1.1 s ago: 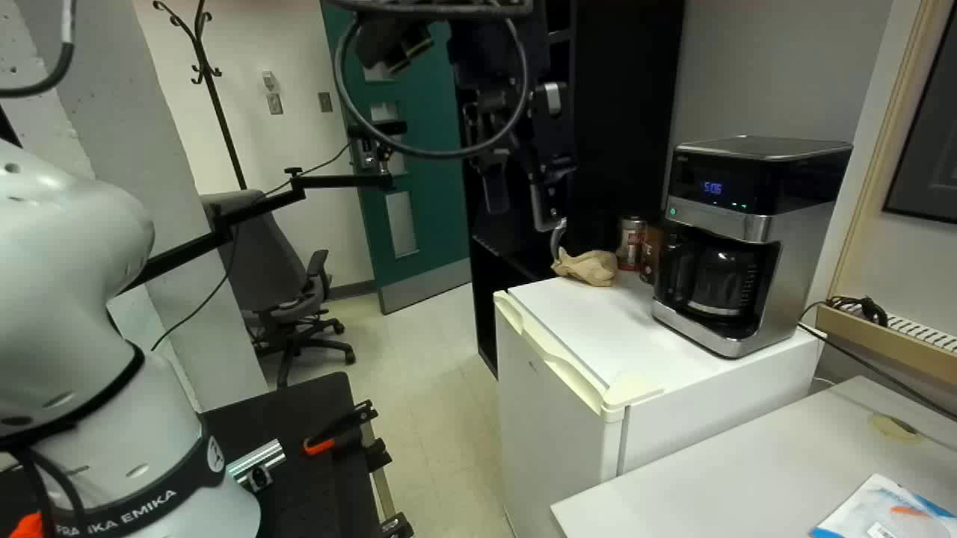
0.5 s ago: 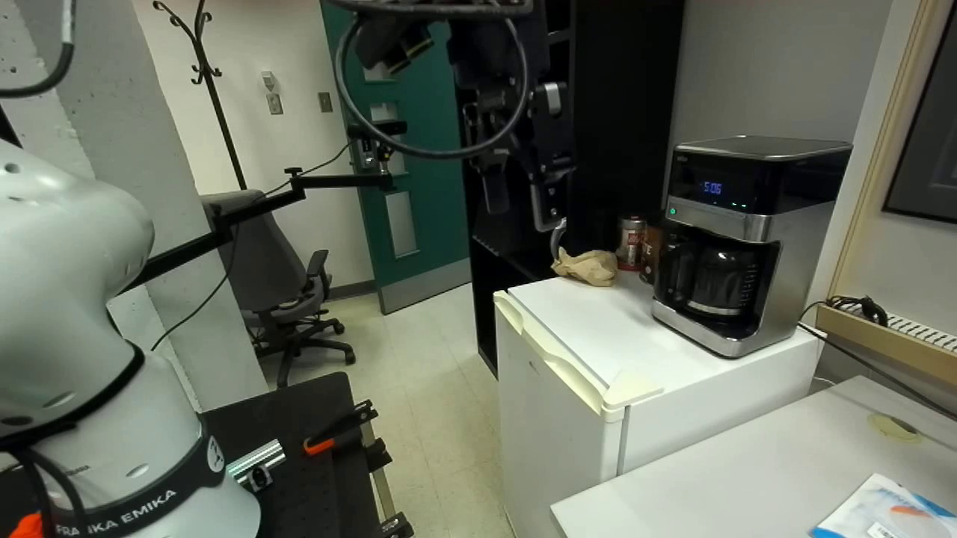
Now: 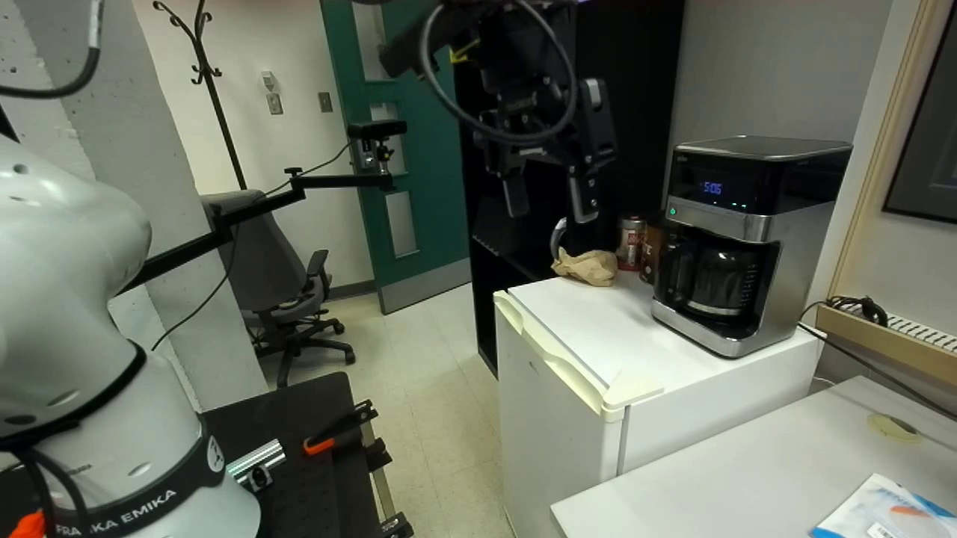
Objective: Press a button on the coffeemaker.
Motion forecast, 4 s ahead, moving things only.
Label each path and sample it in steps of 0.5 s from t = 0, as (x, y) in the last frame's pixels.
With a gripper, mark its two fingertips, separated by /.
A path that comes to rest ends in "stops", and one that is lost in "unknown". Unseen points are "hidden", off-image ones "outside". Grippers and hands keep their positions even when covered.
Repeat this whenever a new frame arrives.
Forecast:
black robot gripper: (519, 214)/(586, 218) (577, 208)/(653, 200) (662, 211)/(691, 202) (692, 211)/(708, 205) (715, 214)/(723, 211) (728, 221)/(735, 218) (738, 227)/(746, 224) stops

